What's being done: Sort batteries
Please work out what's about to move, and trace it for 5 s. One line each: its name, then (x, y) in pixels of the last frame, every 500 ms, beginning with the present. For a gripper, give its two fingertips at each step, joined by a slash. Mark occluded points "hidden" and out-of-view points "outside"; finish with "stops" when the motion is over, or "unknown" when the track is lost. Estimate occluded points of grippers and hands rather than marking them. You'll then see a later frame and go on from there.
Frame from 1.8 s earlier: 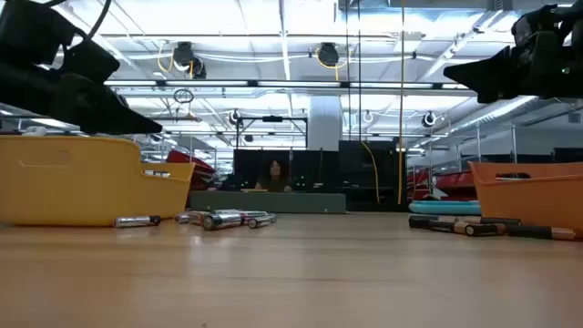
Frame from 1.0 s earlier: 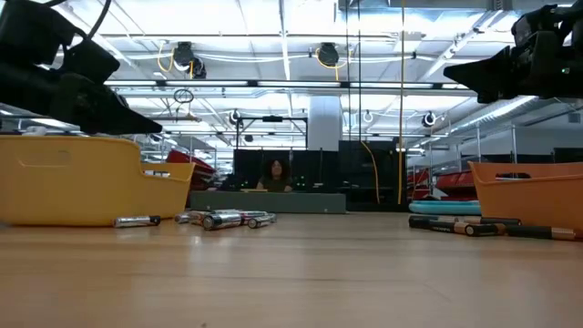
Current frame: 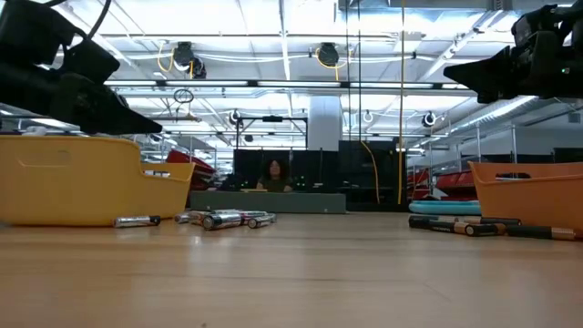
black and copper battery: (446, 220) (446, 220) (446, 220) (446, 220) (446, 220) (446, 220) (446, 220) (446, 220) (446, 220) (446, 220) (438, 205)
robot's left gripper: (160, 130)/(159, 130) (160, 130)/(159, 130) (160, 130)/(159, 129) (166, 99)/(166, 99) (169, 87)/(169, 87) (168, 71)/(168, 70) (173, 88)/(173, 87) (194, 76)/(195, 71) (199, 81)/(200, 77) stops
robot's right gripper: (444, 71)/(444, 71) (444, 71)/(444, 71) (444, 71)/(444, 71) (444, 71)/(444, 71) (447, 81)/(447, 81) (444, 69)/(444, 69) (401, 109)/(397, 114) (427, 183)/(417, 185) (439, 209)/(431, 209) (453, 228)/(444, 226) (448, 234)/(447, 233)

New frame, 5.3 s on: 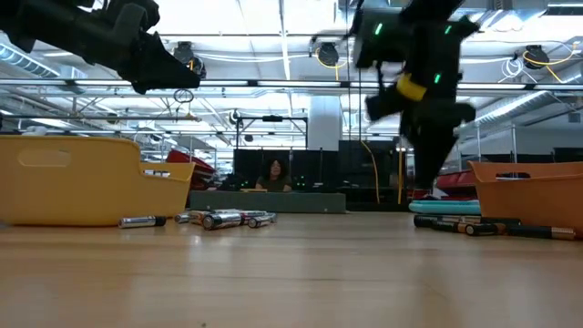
black and copper battery: (435, 221) (437, 221) (437, 221) (437, 221) (437, 221) (436, 221) (447, 186) (465, 134) hidden hidden hidden
robot's left gripper: (199, 81)/(200, 77) (225, 95)/(225, 91) (245, 89)/(245, 85) (258, 100)/(258, 97) (281, 114)/(281, 112) (282, 110)/(281, 109) (275, 110)/(274, 109) (249, 151)/(247, 151) (247, 154)/(246, 153) (233, 154)/(228, 152) (225, 166)/(214, 162)
robot's right gripper: (431, 183)/(430, 183) (558, 180)/(552, 179) (477, 144)/(473, 146) (428, 186)/(426, 187) (432, 211)/(434, 211) (430, 238)/(434, 236) (409, 204)/(410, 203) (519, 161)/(520, 161) (497, 167)/(497, 166) (377, 137)/(379, 137) (358, 136)/(361, 137)

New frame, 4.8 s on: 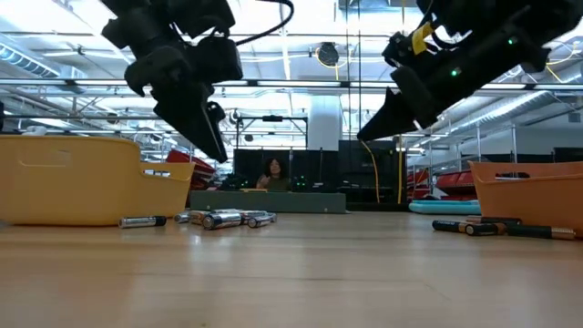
silver battery: (223, 220) (223, 220) (223, 220) (224, 220) (227, 220) (230, 219) (230, 217) (182, 164) hidden hidden hidden
silver battery: (189, 218) (189, 218) (189, 218) (189, 218) (189, 218) (174, 217) stops
robot's left gripper: (224, 162)/(217, 158) (226, 184)/(212, 183) (212, 207)/(208, 204) (211, 221)/(216, 221) (215, 220)/(223, 220) (213, 239)/(219, 244) (219, 237)/(220, 239) (215, 146)/(216, 145) (101, 153)/(100, 155) (165, 139)/(160, 145) (206, 166)/(202, 168)
robot's right gripper: (358, 136)/(361, 137) (358, 140)/(361, 140) (358, 141)/(361, 141) (359, 142)/(362, 142) (359, 142)/(362, 142) (362, 146)/(364, 145) (362, 146)/(364, 146) (362, 146)/(365, 146) (365, 150)/(368, 149) (344, 126)/(346, 127) (337, 114)/(338, 116)

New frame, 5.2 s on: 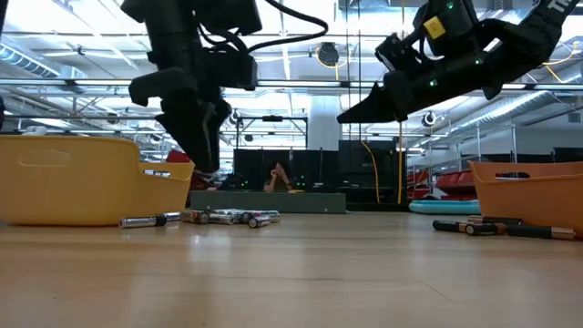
silver battery: (225, 214) (225, 214) (225, 214) (225, 214) (225, 214) (225, 214) (225, 214) (225, 214) (220, 214) (208, 212) (197, 211)
silver battery: (174, 217) (174, 217) (174, 217) (174, 217) (174, 217) (174, 217) (174, 217) (174, 217) (171, 217) (165, 217) (159, 217)
robot's left gripper: (216, 170)/(209, 172) (200, 192)/(184, 196) (200, 210)/(181, 215) (203, 205)/(186, 208) (251, 182)/(242, 184) (249, 199)/(242, 200) (226, 201)/(225, 201) (224, 203)/(227, 203) (223, 210)/(225, 211) (213, 217)/(214, 220) (186, 220)/(187, 223)
robot's right gripper: (338, 122)/(340, 122) (340, 128)/(341, 128) (341, 131)/(342, 131) (341, 131)/(343, 131) (342, 133)/(343, 133) (348, 139)/(349, 139) stops

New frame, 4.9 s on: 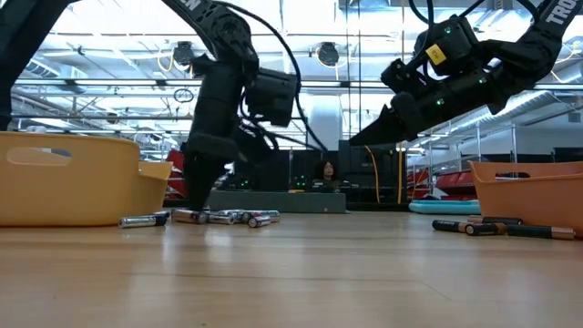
silver battery: (198, 211) (194, 211) (151, 147) hidden hidden hidden hidden hidden hidden hidden hidden
robot's left gripper: (190, 216)/(191, 219) (189, 219)/(188, 220) (145, 156)/(144, 156) (80, 189)/(67, 198) (116, 184)/(91, 192) (126, 190)/(98, 197) (126, 185)/(98, 191) (124, 149)/(101, 155) (214, 128)/(212, 125) (223, 139)/(219, 133) (191, 188)/(179, 185)

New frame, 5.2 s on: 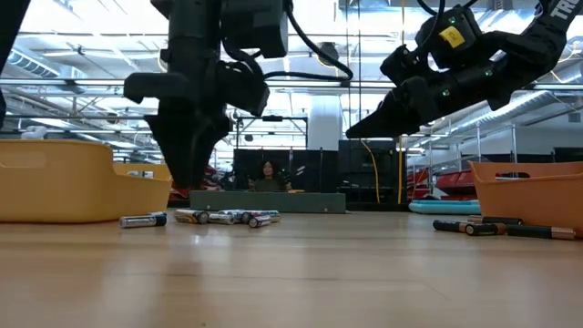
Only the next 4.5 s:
silver battery: (191, 217) (193, 217) (187, 202) (162, 139) (146, 128) (116, 157) hidden hidden hidden hidden
robot's left gripper: (196, 188)/(183, 190) (189, 220)/(174, 225) (171, 214)/(167, 214) (160, 131)/(158, 130) (136, 131)/(135, 130) (100, 170)/(98, 169) (90, 190)/(89, 190) (88, 195)/(85, 194) (98, 187)/(96, 185) (146, 150)/(145, 149)

